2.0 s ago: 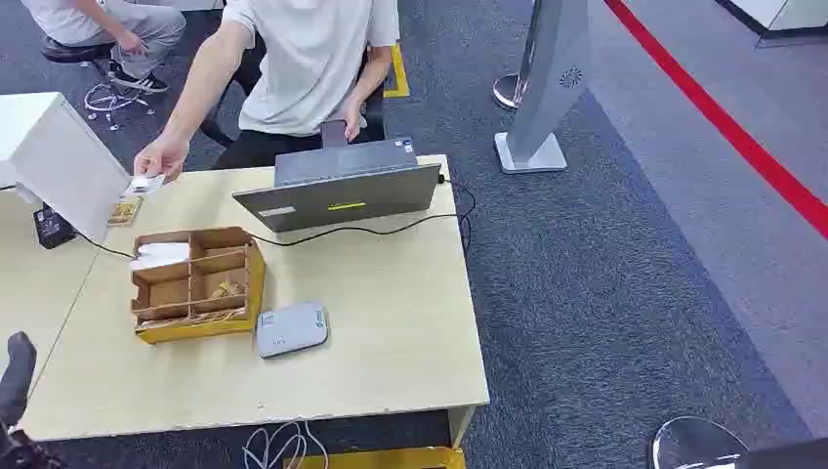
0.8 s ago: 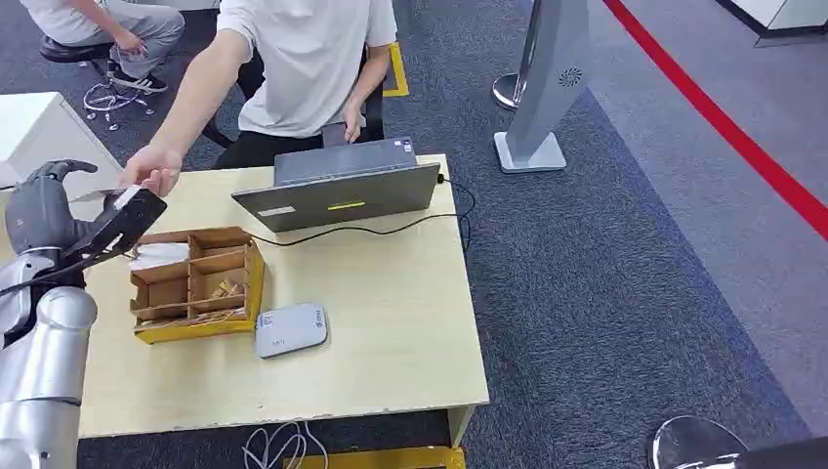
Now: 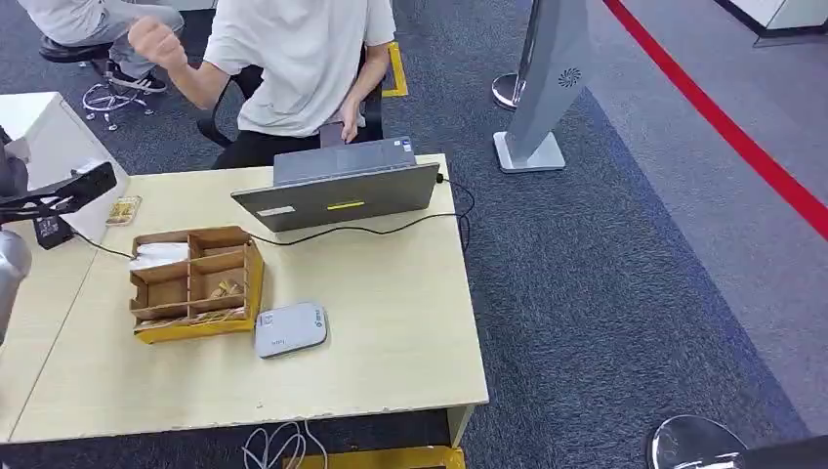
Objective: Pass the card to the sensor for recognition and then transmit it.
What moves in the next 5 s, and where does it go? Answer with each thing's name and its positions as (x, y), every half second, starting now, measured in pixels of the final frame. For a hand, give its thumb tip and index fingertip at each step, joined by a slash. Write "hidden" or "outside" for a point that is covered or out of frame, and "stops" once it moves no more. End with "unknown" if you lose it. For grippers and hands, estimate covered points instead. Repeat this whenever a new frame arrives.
white ID card: hidden (118, 165) (255, 267) (272, 283) (285, 305) (293, 316) (291, 309) (243, 251) (138, 142) (79, 125) (145, 185)
left robot hand: (21, 146)/(6, 135) (122, 170)/(118, 158) (256, 272)/(254, 260) (273, 288)/(272, 277) (289, 310)/(290, 299) (297, 321)/(297, 308) (295, 314)/(295, 303) (252, 256)/(249, 244) (138, 152)/(133, 137) (76, 133)/(70, 117) (85, 162)/(59, 81)
human hand on the left: (145, 25)/(133, 31) outside outside outside outside outside outside outside (205, 35)/(180, 31) (130, 119)/(83, 109) (142, 176)/(126, 192)

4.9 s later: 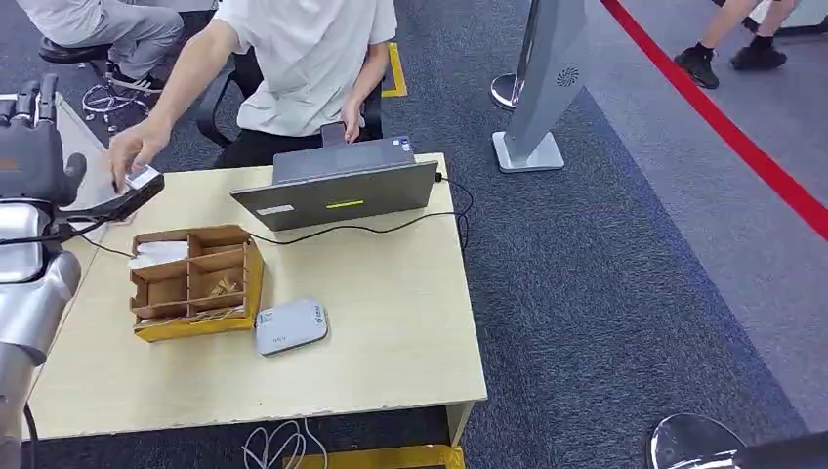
white ID card: (137, 179) (176, 211) stops
yellow patterned card packet: (217, 315) (217, 315) (217, 315) (217, 315) (217, 315) (217, 315) (217, 315) (217, 315) (217, 312) (245, 337) (263, 349)
dark smartphone: (333, 136) (333, 136) (331, 135) (332, 135) (333, 134) (333, 134) (328, 131) (322, 129) (316, 125) stops
left robot hand: (78, 157)/(50, 76) (114, 183)/(92, 100) (201, 359)/(192, 288) (200, 390)/(185, 311) (202, 379)/(186, 301) (207, 340)/(192, 268) (215, 324)/(199, 257) (215, 321)/(208, 283) (213, 316)/(210, 300) (238, 351)/(239, 334) (253, 371)/(257, 351)
human hand on the left: (136, 171)/(119, 189) (168, 196)/(155, 203) (147, 93)/(153, 118) outside outside outside outside (269, 106)/(276, 118) (292, 116)/(297, 130) (299, 125)/(307, 139) (291, 129)/(301, 142)
human hand on the right: (347, 137)/(345, 143) (347, 137)/(345, 143) (345, 136)/(344, 141) (346, 135)/(345, 141) (346, 133)/(346, 141) (344, 131)/(347, 140) (333, 122)/(341, 136) (324, 112)/(334, 131) (322, 108)/(329, 129) (319, 108)/(323, 128) (319, 109)/(321, 129)

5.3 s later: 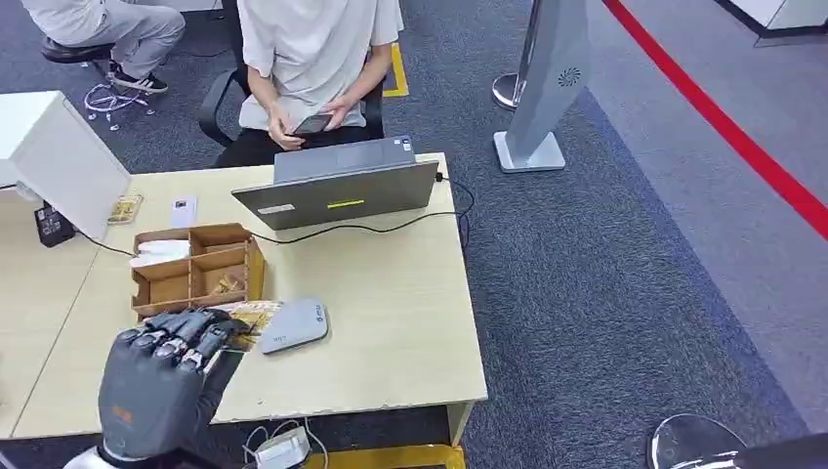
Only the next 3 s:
yellow patterned card packet: (248, 324) hidden hidden (26, 187) hidden hidden hidden
dark smartphone: (312, 124) (314, 126) (317, 128) (320, 130) (312, 127) (301, 122) (291, 115)
left robot hand: (238, 347)/(241, 326) (60, 118)/(54, 96) (33, 161)/(30, 135) (7, 205)/(5, 174) (49, 273)/(29, 222) (97, 333)/(58, 263) outside
human hand on the left: (290, 130)/(301, 143) (309, 122)/(317, 146) (182, 147)/(188, 166) (54, 172)/(58, 186) (154, 153)/(159, 164) (279, 126)/(283, 135) (277, 115)/(274, 126)

